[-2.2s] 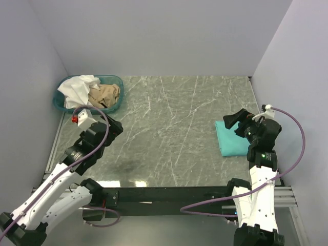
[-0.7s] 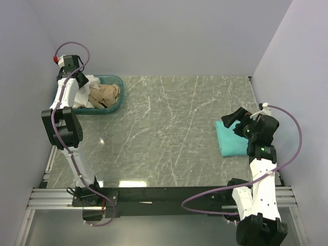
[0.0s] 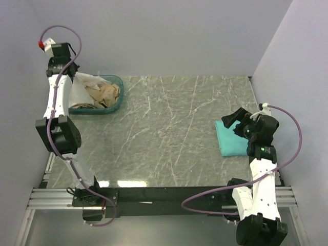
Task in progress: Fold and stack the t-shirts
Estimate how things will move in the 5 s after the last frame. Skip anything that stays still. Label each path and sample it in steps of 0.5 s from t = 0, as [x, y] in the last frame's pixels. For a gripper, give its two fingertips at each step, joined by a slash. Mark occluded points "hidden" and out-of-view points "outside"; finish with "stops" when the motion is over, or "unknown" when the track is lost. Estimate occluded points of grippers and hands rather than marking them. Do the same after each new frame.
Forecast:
white t-shirt with black print: [82, 89] [76, 66] [104, 70] [156, 91] [172, 113] [161, 136] [160, 138] [160, 138] [160, 138] [165, 128] [172, 113]
robot's left gripper: [71, 69]/[71, 69] [52, 33]/[53, 33] [93, 11]/[93, 11] [159, 36]/[159, 36] [171, 55]/[171, 55] [127, 126]/[143, 119] [121, 153]/[135, 144] [121, 152]/[135, 142] [131, 142]/[131, 142] [131, 122]/[131, 122] [117, 68]/[117, 68]
robot's right gripper: [223, 117]/[236, 124] [223, 117]/[236, 124] [222, 117]/[235, 124] [223, 117]/[236, 123] [224, 117]/[237, 123] [213, 120]/[227, 124] [190, 141]/[204, 142] [186, 150]/[199, 152] [187, 151]/[187, 151] [193, 124]/[193, 124] [228, 81]/[228, 81]

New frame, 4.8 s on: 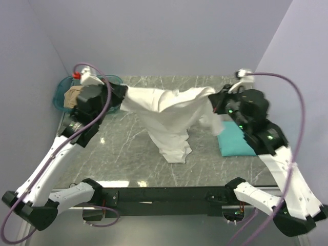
white t-shirt with black print: [172, 115] [172, 109] [173, 94] [176, 58] [172, 89] [164, 136] [164, 136] [164, 136] [165, 136] [166, 132] [173, 123]
robot's left gripper: [126, 86]/[126, 86] [99, 53]/[99, 53] [113, 29]/[113, 29] [118, 10]/[118, 10] [124, 108]/[124, 108] [106, 134]/[119, 122] [118, 146]/[132, 136] [117, 153]/[131, 143] [119, 145]/[134, 136] [126, 130]/[140, 123] [146, 103]/[160, 98]
robot's right gripper: [210, 95]/[210, 95] [255, 77]/[255, 77] [232, 50]/[232, 50] [243, 29]/[243, 29] [196, 121]/[196, 121] [169, 167]/[181, 159] [181, 122]/[196, 121] [181, 104]/[196, 104] [185, 107]/[198, 109] [197, 108]/[209, 113] [216, 116]/[228, 124]

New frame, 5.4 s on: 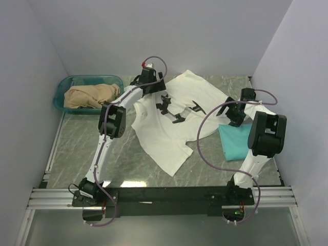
white t-shirt with black print: [178, 116] [179, 114] [180, 113] [180, 112] [180, 112] [180, 113] [180, 113] [176, 107] stops
robot's left gripper: [152, 91]/[165, 88] [131, 86]/[143, 81] [139, 80]/[152, 76] [141, 102]/[154, 97] [141, 107]/[154, 102] [140, 107]/[153, 103] [140, 106]/[153, 101] [136, 89]/[149, 84] [145, 87]/[159, 84] [144, 133]/[161, 132] [140, 151]/[154, 149]
robot's right gripper: [217, 116]/[229, 125] [216, 117]/[228, 125] [208, 88]/[221, 93] [201, 93]/[214, 98] [215, 100]/[225, 108] [226, 102]/[238, 110] [211, 95]/[224, 100] [212, 104]/[226, 108] [216, 98]/[230, 103] [223, 110]/[236, 118] [224, 109]/[238, 117]

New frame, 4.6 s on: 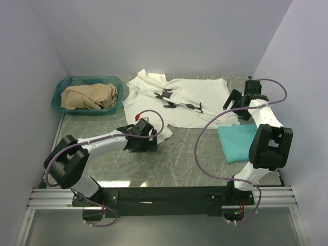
white t-shirt with black print: [175, 106] [175, 106] [177, 103] [178, 101] [177, 101] [175, 102] [174, 103] [173, 103] [174, 106] [176, 111] [176, 112]
robot's left gripper: [139, 150]/[156, 149] [144, 149]/[152, 148] [141, 129]/[141, 129] [133, 101]/[133, 101] [121, 102]/[121, 102] [111, 107]/[111, 107] [112, 108]/[112, 108] [113, 108]/[113, 108] [113, 108]/[113, 108] [113, 117]/[113, 117] [116, 120]/[116, 120]
robot's right gripper: [224, 109]/[238, 117] [224, 108]/[238, 116] [219, 109]/[233, 115] [197, 120]/[213, 121] [191, 128]/[206, 128] [180, 136]/[194, 133] [207, 122]/[222, 125] [212, 124]/[223, 125] [218, 119]/[218, 119] [224, 133]/[232, 135] [223, 143]/[228, 146]

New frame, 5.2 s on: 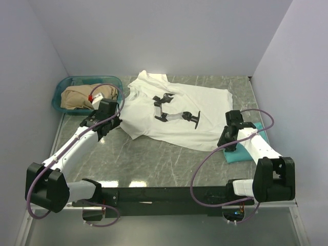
robot's left gripper: [116, 121]/[116, 121] [116, 120]/[116, 120] [115, 125]/[115, 125] [118, 129]/[118, 129] [117, 130]/[117, 130] [116, 131]/[116, 131] [117, 140]/[117, 140] [123, 137]/[123, 137] [136, 108]/[136, 108] [140, 96]/[140, 96] [127, 95]/[143, 92]
robot's right gripper: [220, 148]/[225, 150] [220, 146]/[221, 147] [229, 144]/[229, 144] [221, 146]/[225, 149] [217, 145]/[221, 149] [223, 148]/[223, 148] [230, 151]/[230, 151] [232, 149]/[232, 149] [232, 137]/[232, 137] [230, 126]/[230, 126] [230, 119]/[238, 124]

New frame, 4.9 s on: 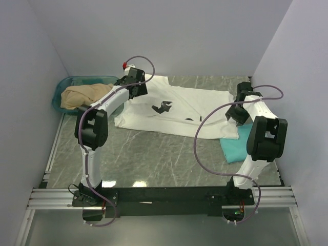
robot's left gripper: [127, 95]/[142, 92] [134, 99]/[150, 96] [137, 111]/[152, 107] [143, 116]/[153, 113] [149, 112]/[149, 112] [150, 105]/[150, 105] [158, 100]/[158, 100] [164, 101]/[165, 101] [150, 99]/[165, 101] [132, 97]/[147, 93] [133, 119]/[147, 114]
robot's right gripper: [229, 120]/[237, 125] [216, 113]/[230, 120] [202, 112]/[215, 117] [209, 113]/[222, 120] [213, 114]/[226, 121] [214, 114]/[228, 122] [217, 115]/[230, 123] [217, 115]/[231, 123] [216, 116]/[230, 123] [208, 105]/[222, 111] [192, 125]/[205, 129]

